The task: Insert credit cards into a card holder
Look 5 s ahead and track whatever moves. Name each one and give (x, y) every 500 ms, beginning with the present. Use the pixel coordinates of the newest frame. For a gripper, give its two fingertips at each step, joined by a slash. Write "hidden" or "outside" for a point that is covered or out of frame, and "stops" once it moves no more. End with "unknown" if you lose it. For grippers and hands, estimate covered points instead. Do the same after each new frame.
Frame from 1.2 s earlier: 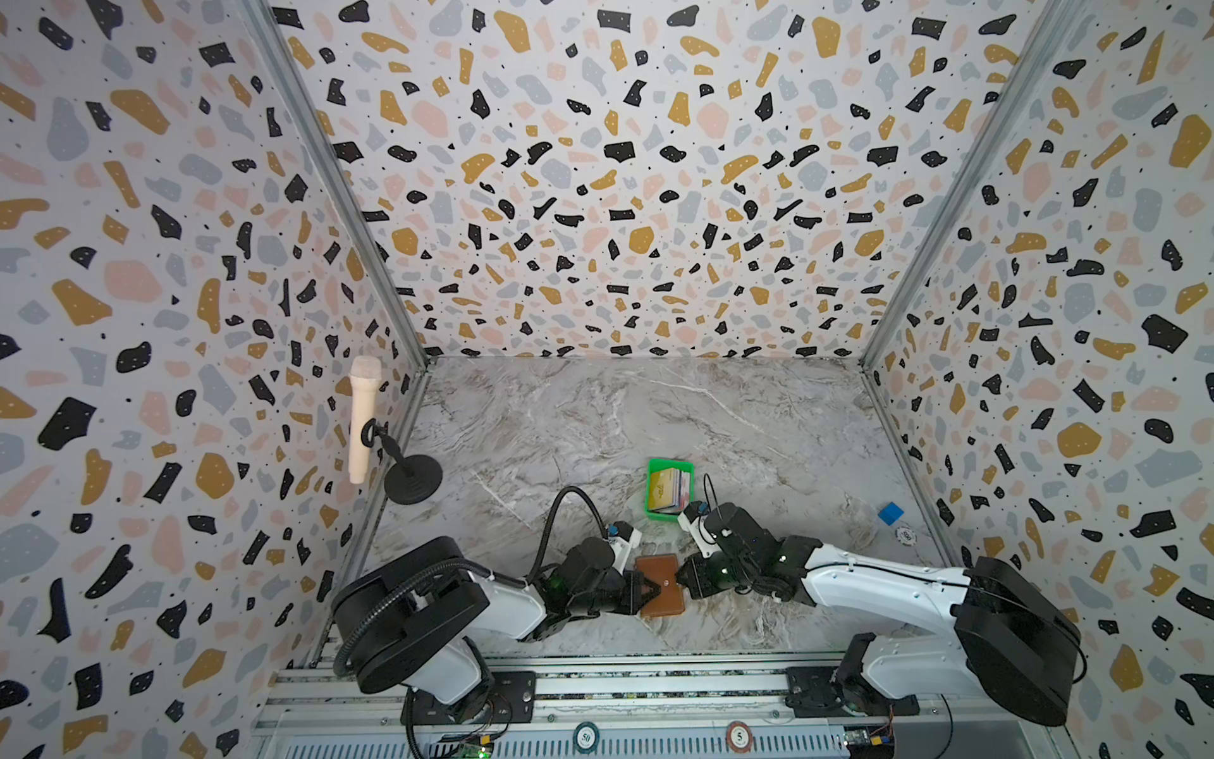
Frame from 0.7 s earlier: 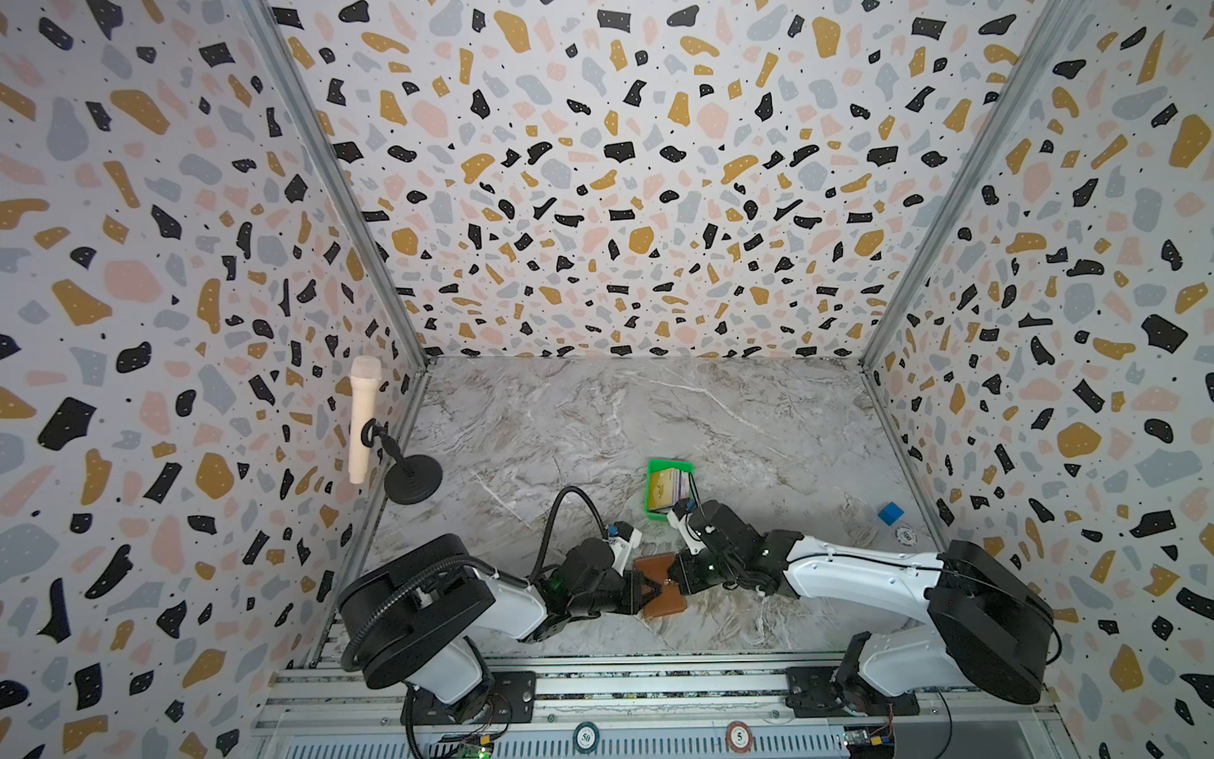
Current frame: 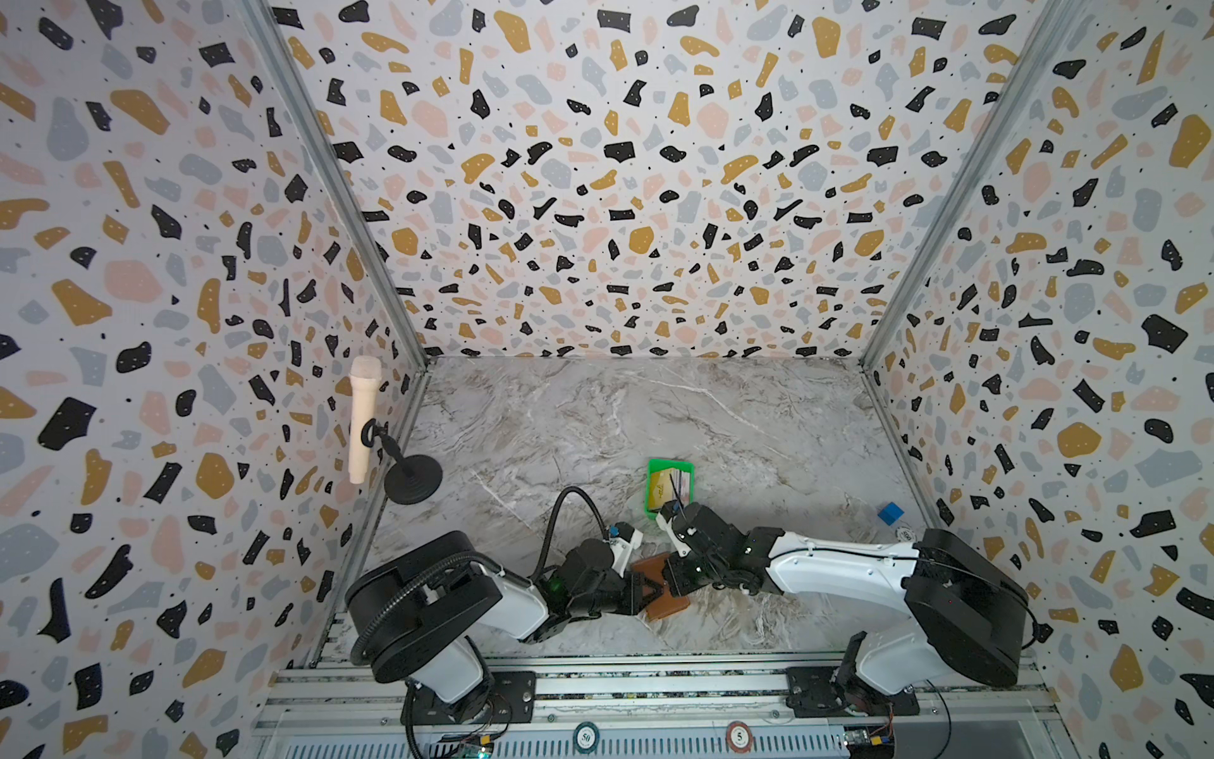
robot's left gripper: (661, 593)/(661, 593) (661, 593)/(661, 593) (656, 595)/(656, 595) (656, 595)/(656, 595) (652, 594)/(655, 594) (595, 492)/(628, 505) (491, 452)/(545, 432) (419, 483)/(466, 455) (435, 486)/(484, 467) stops
robot's right gripper: (664, 575)/(664, 575) (662, 577)/(663, 577) (666, 581)/(666, 581) (666, 586)/(666, 586) (659, 591)/(672, 584) (658, 523)/(699, 495) (734, 474)/(781, 469) (735, 477)/(780, 471) (742, 475)/(788, 470) (799, 460)/(851, 469) (797, 471)/(845, 476)

